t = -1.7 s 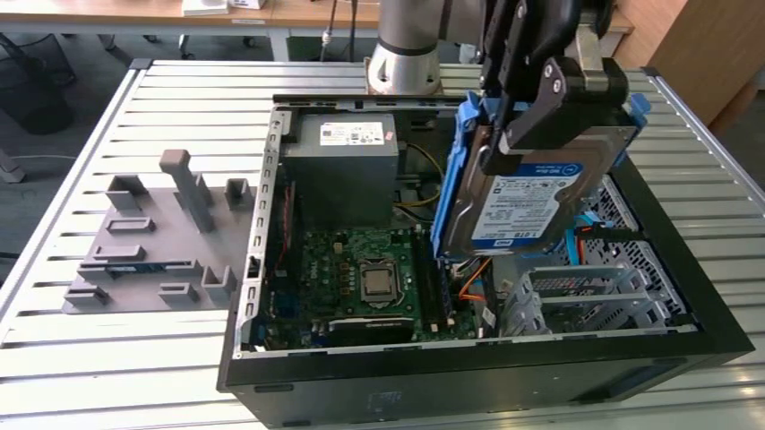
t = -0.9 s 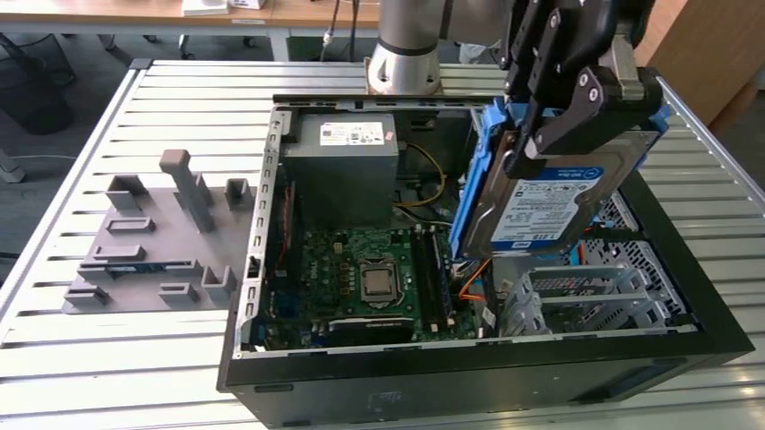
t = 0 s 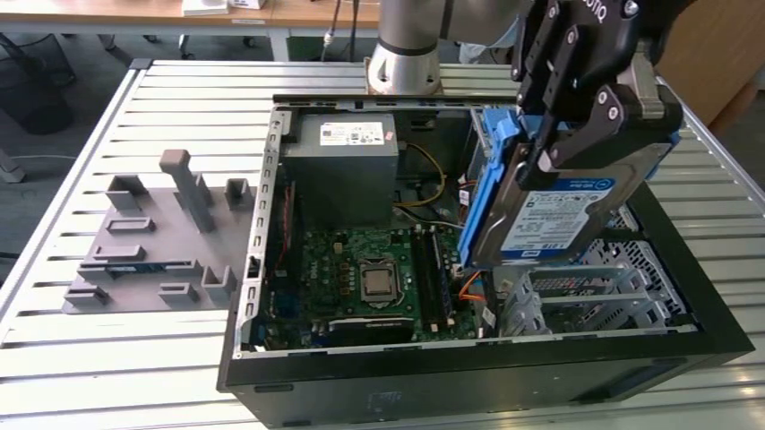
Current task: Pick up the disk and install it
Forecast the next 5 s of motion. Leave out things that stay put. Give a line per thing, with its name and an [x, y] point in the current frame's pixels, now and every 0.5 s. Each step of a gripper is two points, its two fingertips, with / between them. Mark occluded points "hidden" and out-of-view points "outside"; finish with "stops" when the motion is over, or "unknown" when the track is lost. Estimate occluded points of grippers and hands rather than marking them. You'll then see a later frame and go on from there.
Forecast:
hard disk in blue caddy: [562, 188] [570, 194] [582, 199] [595, 201] [606, 203] [617, 205] [625, 207] [632, 210] [636, 213] stops
gripper: [518, 154]/[529, 182] [526, 161]/[538, 189] [538, 165]/[550, 194] [553, 168]/[566, 196] [568, 170]/[581, 198] [580, 171]/[594, 200] [590, 173]/[605, 201] [600, 176]/[615, 204] [605, 179]/[621, 207] [606, 183]/[622, 211] [606, 186]/[621, 213]

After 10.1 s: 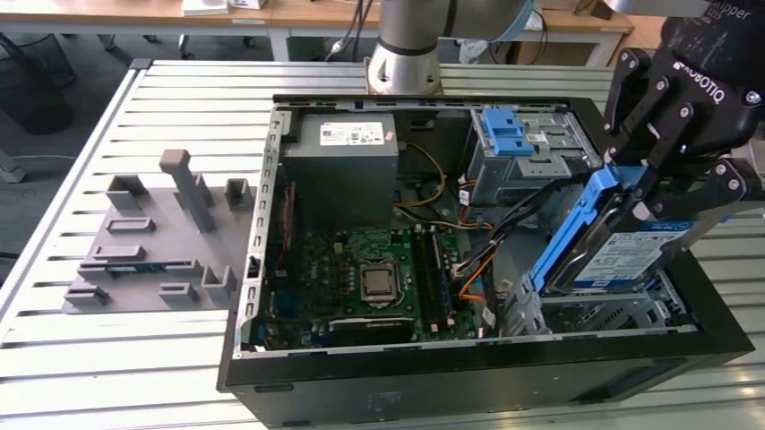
hard disk in blue caddy: [632, 229] [631, 231] [629, 233] [625, 236] [622, 240] [619, 244] [615, 248] [611, 252] [608, 255] [606, 258] [604, 261]
gripper: [604, 197]/[618, 225] [603, 198]/[617, 226] [601, 201]/[615, 228] [599, 204]/[613, 232] [596, 209]/[609, 236] [593, 213]/[606, 240] [589, 218]/[602, 245] [586, 222]/[599, 249] [583, 226]/[595, 253] [580, 230]/[592, 257] [578, 234]/[589, 260]

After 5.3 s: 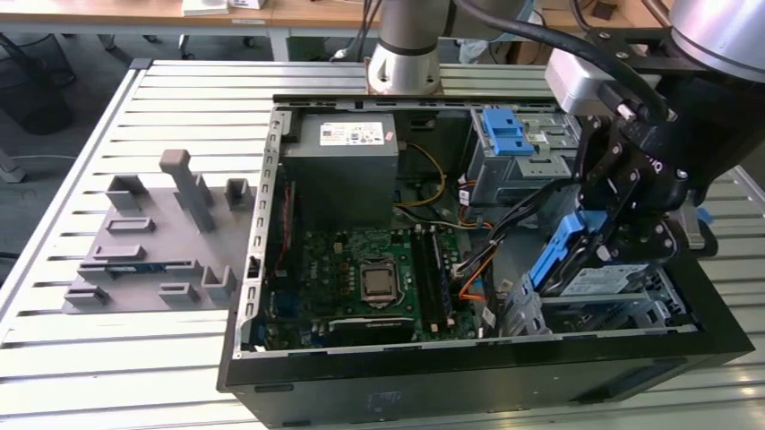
hard disk in blue caddy: [602, 263] [601, 264] [601, 264] [599, 267] [590, 279] [574, 297] stops
gripper: [577, 235]/[588, 262] [575, 237]/[587, 263] [575, 237]/[587, 263] [574, 239]/[585, 265] [572, 242]/[583, 268] [571, 242]/[582, 269] [570, 239]/[584, 272] [571, 248]/[579, 267] [571, 261]/[572, 263] stops

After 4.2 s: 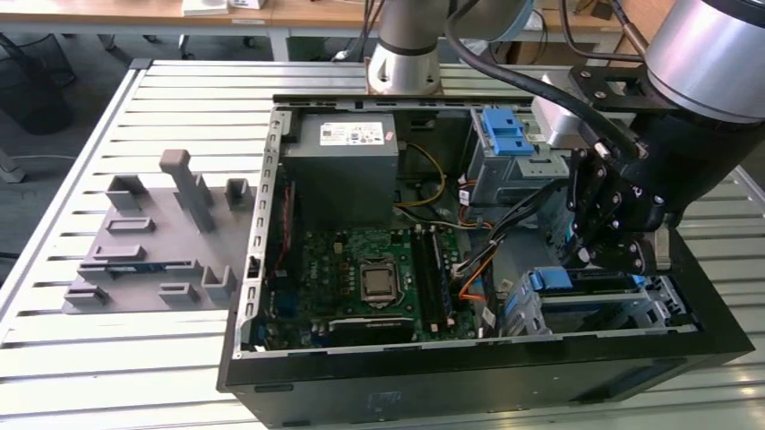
gripper: [571, 262]/[572, 263] [571, 261]/[571, 262] [571, 261]/[571, 262] [572, 261]/[572, 261] [583, 260]/[584, 261] [604, 260]/[604, 260] [622, 259]/[622, 260] [635, 258]/[635, 258] [633, 251]/[633, 252] [628, 234]/[629, 235] [627, 227]/[628, 228]

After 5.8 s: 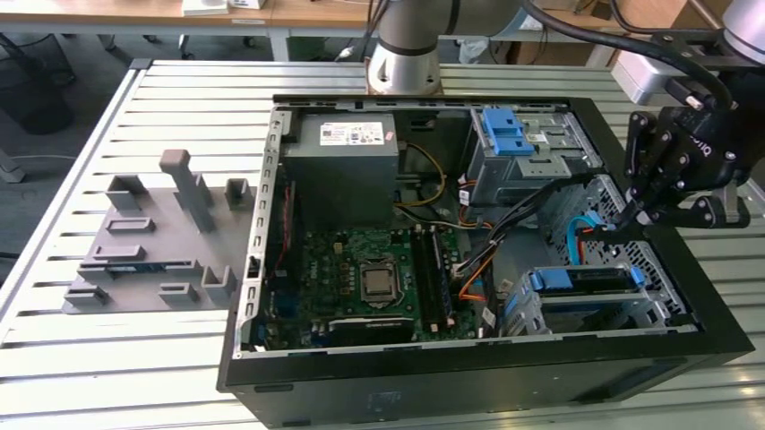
gripper: [627, 227]/[627, 228] [624, 225]/[627, 231] [618, 225]/[625, 237] [614, 224]/[620, 236] [612, 227]/[618, 239] [612, 230]/[615, 235] [611, 232]/[614, 237] [615, 240]/[617, 246] [614, 245]/[617, 250] [613, 249]/[615, 255] [612, 251]/[615, 257]

